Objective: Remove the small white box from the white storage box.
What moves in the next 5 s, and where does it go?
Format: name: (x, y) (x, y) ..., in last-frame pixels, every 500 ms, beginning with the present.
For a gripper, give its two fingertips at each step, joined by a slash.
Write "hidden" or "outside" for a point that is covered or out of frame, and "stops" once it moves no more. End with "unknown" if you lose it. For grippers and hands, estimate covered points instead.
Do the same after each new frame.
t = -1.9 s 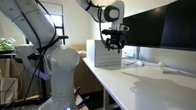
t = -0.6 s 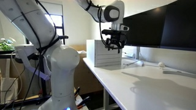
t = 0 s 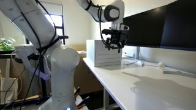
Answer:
gripper: (119, 53)/(110, 50) (123, 46)/(113, 45) (123, 36)/(113, 37) (122, 30)/(113, 32) (118, 28)/(112, 30) (113, 28)/(108, 30) (104, 32)/(102, 33) (104, 35)/(103, 36) (106, 35)/(105, 36) (107, 34)/(106, 35) (109, 33)/(108, 34)

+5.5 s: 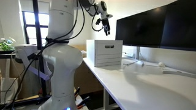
gripper: (109, 34)/(107, 36) (108, 37)/(106, 38) (107, 36)/(105, 37) (107, 38)/(105, 39) (106, 39)/(105, 40) (107, 40)/(106, 40) (107, 41)/(107, 42) (108, 41)/(107, 42) (108, 40)/(107, 41) (108, 40)/(108, 41) (108, 42)/(108, 42)

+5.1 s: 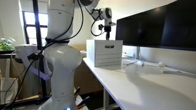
small white box: hidden hidden hidden hidden (104, 42) (104, 39) (104, 37) (104, 34) (105, 32) (108, 31) (112, 30)
gripper: (108, 42)/(108, 43) (108, 43)/(107, 44) (108, 43)/(107, 43) (108, 42)/(106, 43) (107, 41)/(106, 42) (107, 39)/(106, 40) (107, 36)/(106, 37) (107, 32)/(106, 34) (108, 30)/(107, 32) (111, 29)/(110, 31) (115, 29)/(113, 31)

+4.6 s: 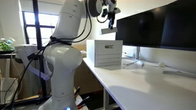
small white box: (109, 31) (113, 30) (116, 30) (118, 28) (120, 25) (121, 26) (123, 29) (128, 35) (133, 41) (137, 45) (140, 48)
gripper: (112, 29)/(110, 31) (116, 29)/(114, 31) (119, 28)/(117, 30) (121, 27)/(119, 29) (123, 23)/(121, 26) (124, 24)/(123, 28) (127, 27)/(126, 30) (131, 32)/(132, 35) (136, 40)/(138, 41) (139, 45)/(143, 45) (142, 49)/(147, 47)

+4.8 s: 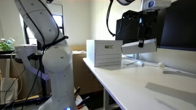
small white box: (139, 47) (142, 51) (145, 56) (149, 61) (152, 69) (154, 76) (155, 83) (155, 88) (154, 92) (154, 94) (155, 95)
gripper: (141, 47)/(146, 46) (143, 52)/(149, 50) (145, 56)/(152, 54) (147, 61)/(157, 59) (149, 68)/(160, 67) (150, 75)/(163, 75) (149, 82)/(164, 84) (148, 89)/(163, 91) (147, 91)/(162, 94) (147, 93)/(163, 96) (147, 93)/(166, 97)

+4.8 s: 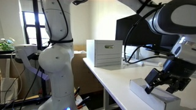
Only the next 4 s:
gripper: (147, 93)/(165, 96) (148, 93)/(166, 97) (148, 90)/(165, 93) (148, 83)/(163, 84) (148, 69)/(157, 68) (149, 58)/(151, 57) (161, 53)/(153, 53) (172, 48)/(156, 49) (176, 47)/(158, 48)

